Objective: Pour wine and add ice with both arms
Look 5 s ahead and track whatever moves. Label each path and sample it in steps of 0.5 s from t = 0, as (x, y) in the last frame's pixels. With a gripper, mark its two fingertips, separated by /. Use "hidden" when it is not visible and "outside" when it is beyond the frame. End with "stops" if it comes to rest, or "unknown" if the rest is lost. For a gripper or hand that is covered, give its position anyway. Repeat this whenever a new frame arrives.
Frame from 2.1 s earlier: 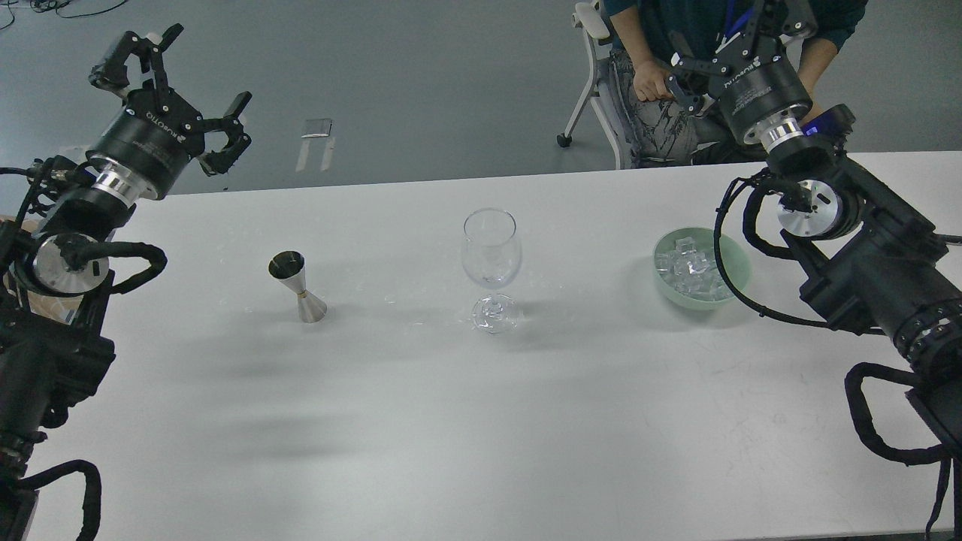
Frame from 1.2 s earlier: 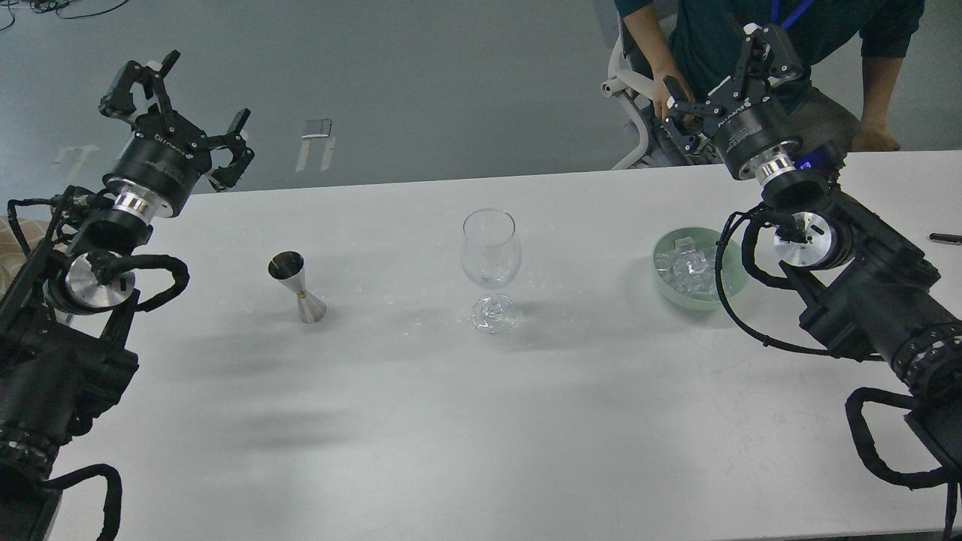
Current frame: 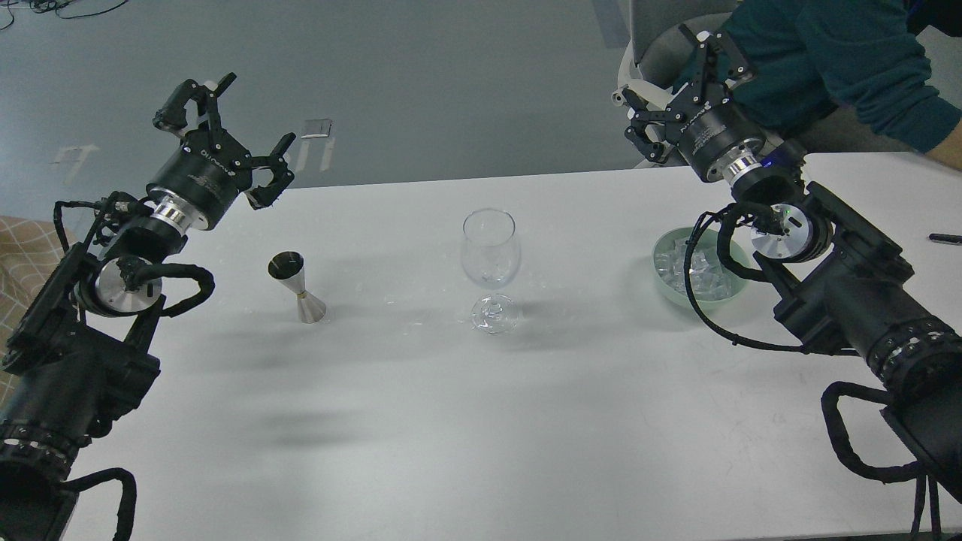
steel jigger: (298, 287) (298, 287) (298, 287) (298, 287) (298, 287) (298, 287) (298, 287) (298, 287) (307, 282) (313, 271) (313, 238)
robot's left gripper: (232, 79)/(287, 133) (228, 77)/(283, 132) (169, 82)/(230, 137) (179, 203)/(241, 246) (236, 272)/(294, 302) (243, 289)/(298, 314) (267, 277)/(320, 302) (276, 258)/(326, 281) (306, 260)/(328, 271) (321, 265)/(323, 266) (321, 241)/(322, 241)
robot's right gripper: (679, 35)/(628, 93) (673, 36)/(622, 94) (664, 46)/(614, 103) (664, 49)/(615, 106) (663, 53)/(614, 110) (660, 54)/(611, 110) (657, 58)/(609, 115) stops

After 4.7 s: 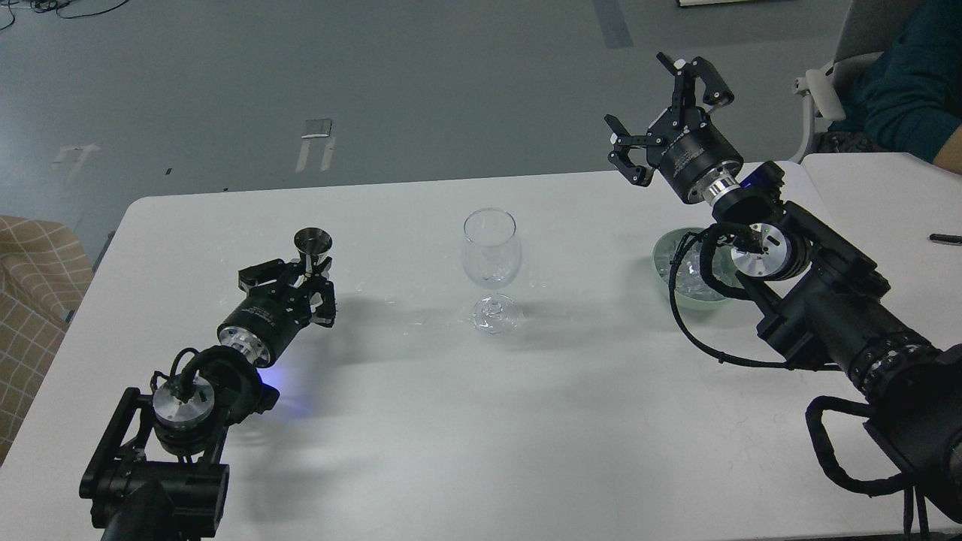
steel jigger: (314, 263) (313, 213) (357, 186) (389, 181) (420, 176) (431, 173) (429, 176) (426, 183) (418, 186) (421, 188) (427, 191)
robot's left gripper: (319, 260)/(320, 261) (319, 216)/(320, 217) (365, 186)/(367, 187) (408, 163)/(410, 164) (432, 167)/(433, 168) (433, 162)/(435, 164) (427, 168)/(428, 170) (423, 174)/(425, 176) (408, 175)/(409, 177) (405, 173)/(406, 175) (417, 174)/(417, 176)
robot's right gripper: (657, 63)/(609, 119) (656, 67)/(609, 123) (654, 68)/(607, 124) (650, 69)/(603, 125) (646, 75)/(601, 131) stops

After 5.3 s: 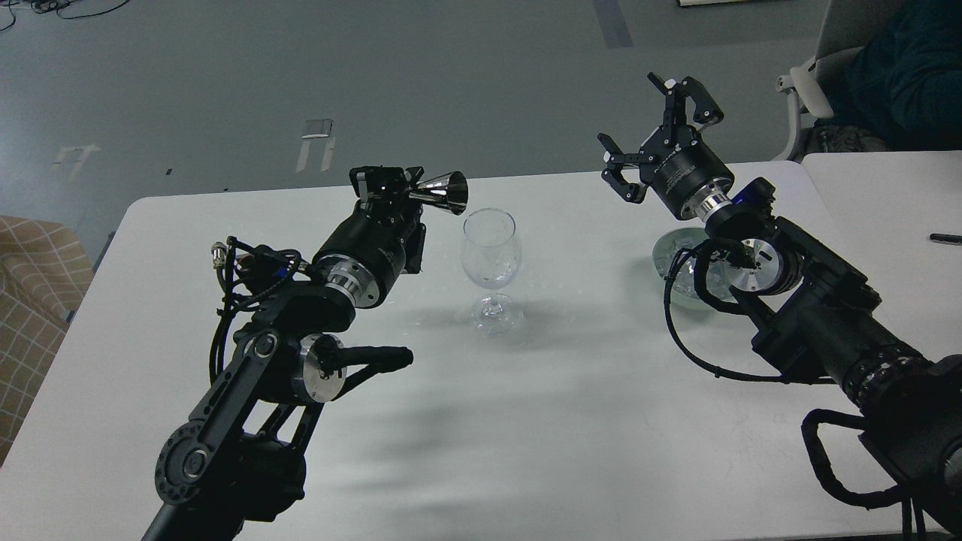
steel jigger: (430, 192) (428, 194) (430, 186) (370, 198) (316, 225) (318, 254) (319, 281) (320, 298) stops
robot's left gripper: (415, 173)/(416, 175) (417, 172)/(417, 175) (416, 160)/(416, 163) (334, 137)/(338, 141) (319, 219)/(329, 224) (320, 256)/(338, 266) (314, 268)/(340, 281) (307, 271)/(340, 288) (292, 284)/(345, 315) (212, 321)/(270, 354) (113, 249)/(172, 294)
robot's right gripper: (648, 83)/(602, 137) (648, 85)/(603, 140) (648, 87)/(603, 142) (651, 91)/(606, 145) (652, 98)/(607, 151) (651, 98)/(606, 152) (652, 101)/(608, 154) (652, 101)/(608, 154) (652, 101)/(608, 154) (670, 90)/(625, 145) (734, 69)/(720, 133)

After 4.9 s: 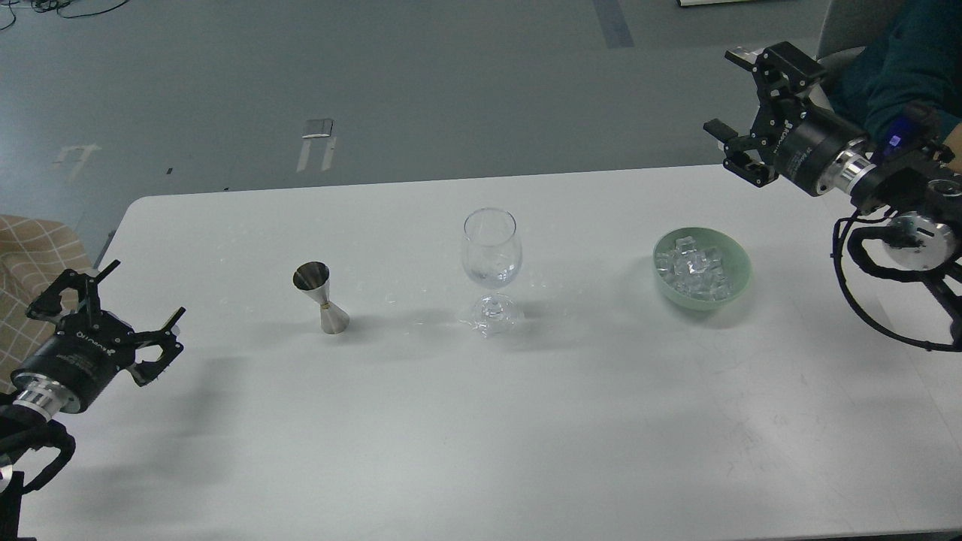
clear ice cube: (688, 261) (688, 261) (688, 261) (688, 261) (692, 260) (655, 211) (589, 127) (503, 118) (493, 171) (482, 207) (490, 256)
robot's left gripper: (118, 265)/(177, 309) (87, 103)/(159, 156) (106, 90)/(177, 143) (115, 94)/(186, 146) (118, 94)/(189, 146) (120, 91)/(192, 144) (132, 89)/(201, 143) (139, 89)/(206, 144) (153, 93)/(219, 147) (158, 95)/(223, 149) (160, 97)/(224, 151)
robot's right gripper: (730, 62)/(711, 127) (743, 185)/(785, 201) (699, 246)/(726, 246) (684, 259)/(712, 258) (690, 270)/(699, 270) (714, 221)/(714, 221) (687, 80)/(687, 80) (497, 136)/(497, 136) (504, 207)/(504, 207) (482, 217)/(490, 209) (478, 221)/(497, 202)

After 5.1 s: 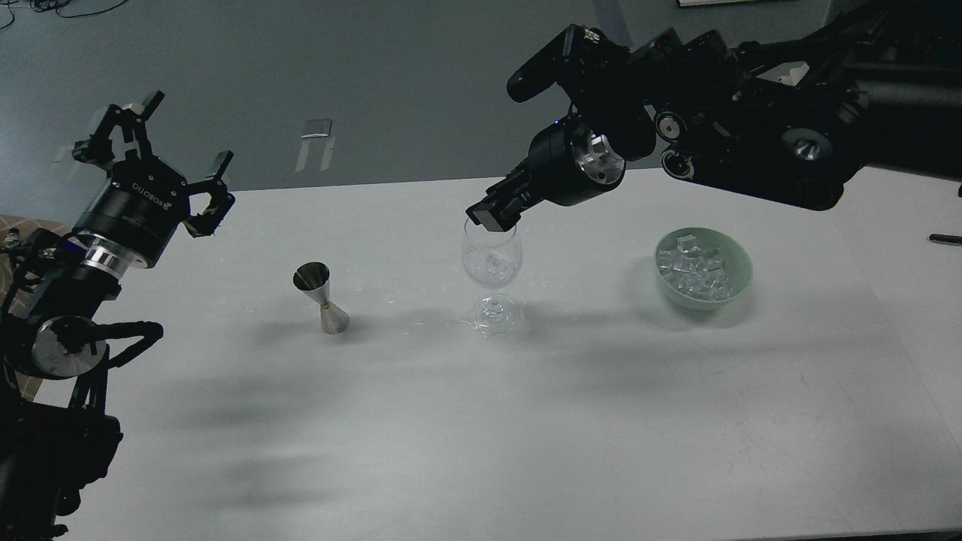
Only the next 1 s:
robot's right gripper: (478, 221)/(498, 201) (461, 98)/(493, 88) outside/(573, 11)

